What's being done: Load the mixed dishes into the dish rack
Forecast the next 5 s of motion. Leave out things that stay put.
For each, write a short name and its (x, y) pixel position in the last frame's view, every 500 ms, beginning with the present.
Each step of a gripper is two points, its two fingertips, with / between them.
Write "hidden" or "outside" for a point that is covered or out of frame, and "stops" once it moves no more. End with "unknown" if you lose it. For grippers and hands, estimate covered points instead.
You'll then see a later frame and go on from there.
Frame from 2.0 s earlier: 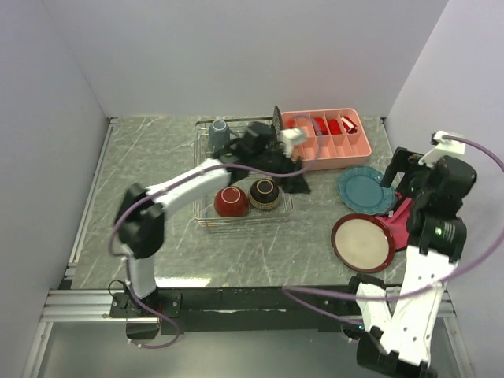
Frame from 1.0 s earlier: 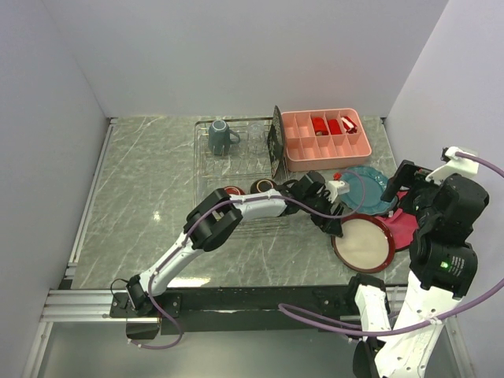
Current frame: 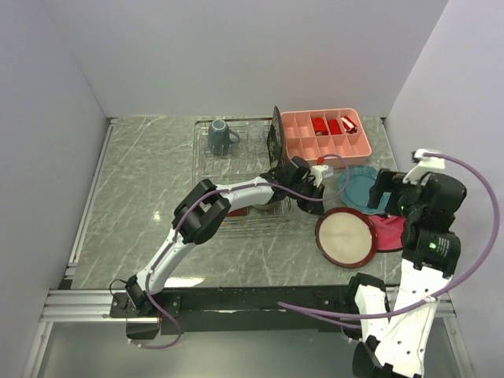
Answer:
cream plate with red rim: (346, 237) (336, 241) (314, 231) (314, 231) (315, 226) (318, 187) (280, 137) hidden (264, 113) (258, 130) (262, 136)
robot's left gripper: (324, 216)/(325, 217) (318, 214)/(319, 215) (314, 201)/(315, 201) (314, 201)/(315, 201) (313, 195)/(314, 198) (258, 121)/(277, 135) (175, 156)/(175, 156) (186, 176)/(186, 176) stops
robot's right gripper: (372, 188)/(405, 192) (354, 211)/(378, 201) (343, 211)/(357, 200) (331, 218)/(337, 207) (330, 216)/(330, 215) (338, 181)/(341, 178) (294, 116)/(299, 115) (268, 109)/(272, 108) (266, 116)/(270, 116) (260, 131)/(264, 130) (269, 133)/(273, 132)

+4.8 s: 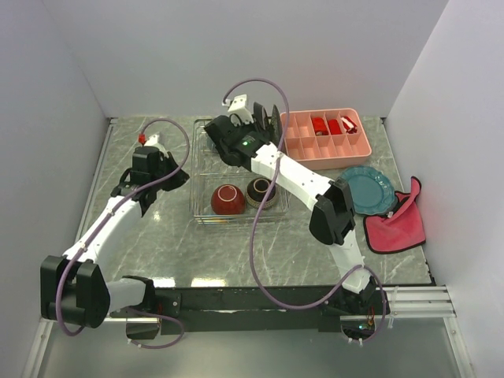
cream plate with red rim: (261, 134) (264, 140) (267, 145) (268, 147) (268, 147) (268, 147) (268, 147) (268, 147) (266, 148) stops
teal scalloped plate: (365, 190) (365, 190) (365, 190) (365, 190) (365, 190) (366, 190) (367, 190) (366, 190) (340, 199) (326, 212) (326, 214)
robot's left gripper: (188, 176)/(188, 176) (190, 179)/(190, 179) (192, 177)/(192, 177) (194, 176)/(194, 176) (186, 163)/(200, 160) (180, 161)/(200, 160) (179, 159)/(199, 158) (178, 158)/(198, 157) (172, 162)/(193, 161) (168, 173)/(190, 172) (201, 182)/(218, 183)
robot's right gripper: (265, 133)/(269, 133) (269, 134)/(273, 134) (266, 141)/(273, 140) (271, 129)/(285, 127) (330, 124)/(354, 122) (345, 208)/(363, 194) (343, 206)/(357, 195) (352, 205)/(352, 205) (328, 217)/(328, 217) (317, 243)/(319, 238) (318, 238)/(326, 224)

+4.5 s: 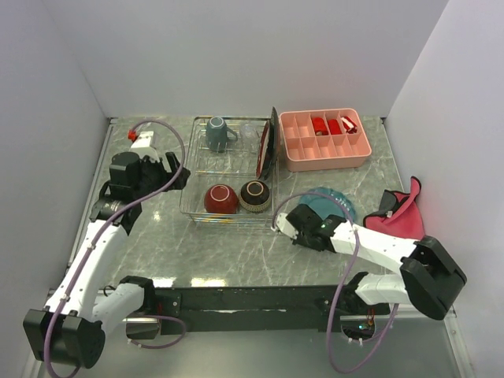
teal scalloped plate: (326, 212) (326, 214) (327, 216) (327, 217) (327, 217) (320, 222) (319, 218) (334, 190) (339, 157) (321, 118) (274, 112)
robot's left gripper: (167, 172)/(189, 171) (201, 182)/(218, 183) (202, 148)/(220, 154) (195, 152)/(214, 157) (195, 154)/(214, 158) (195, 155)/(214, 159) (194, 154)/(213, 158) (176, 137)/(198, 139) (169, 167)/(170, 167) (177, 190)/(177, 190) (188, 203)/(188, 203)
robot's right gripper: (317, 240)/(318, 236) (318, 238)/(326, 224) (335, 217)/(347, 212) (343, 206)/(356, 204) (340, 204)/(352, 203) (337, 215)/(342, 217) (336, 220)/(336, 220) (353, 188)/(353, 188) (362, 175)/(362, 175) (347, 126)/(347, 126) (284, 117)/(284, 117)

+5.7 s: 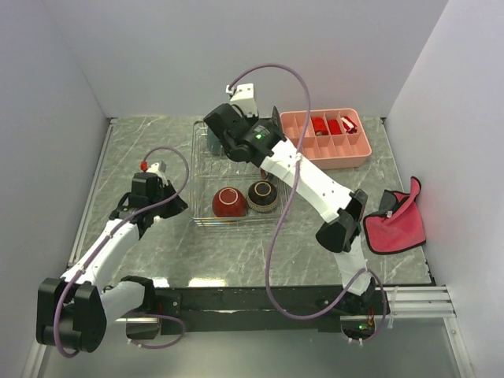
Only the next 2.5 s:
robot's left gripper: (186, 205)/(186, 205) (170, 202)/(178, 199) (166, 202)/(176, 197) (167, 197)/(177, 192) (160, 188)/(182, 179) (134, 153)/(162, 147)
robot's right gripper: (256, 132)/(256, 132) (251, 140)/(251, 140) (247, 147)/(247, 147) (240, 149)/(251, 146) (251, 136)/(280, 129) (338, 130)/(369, 134)

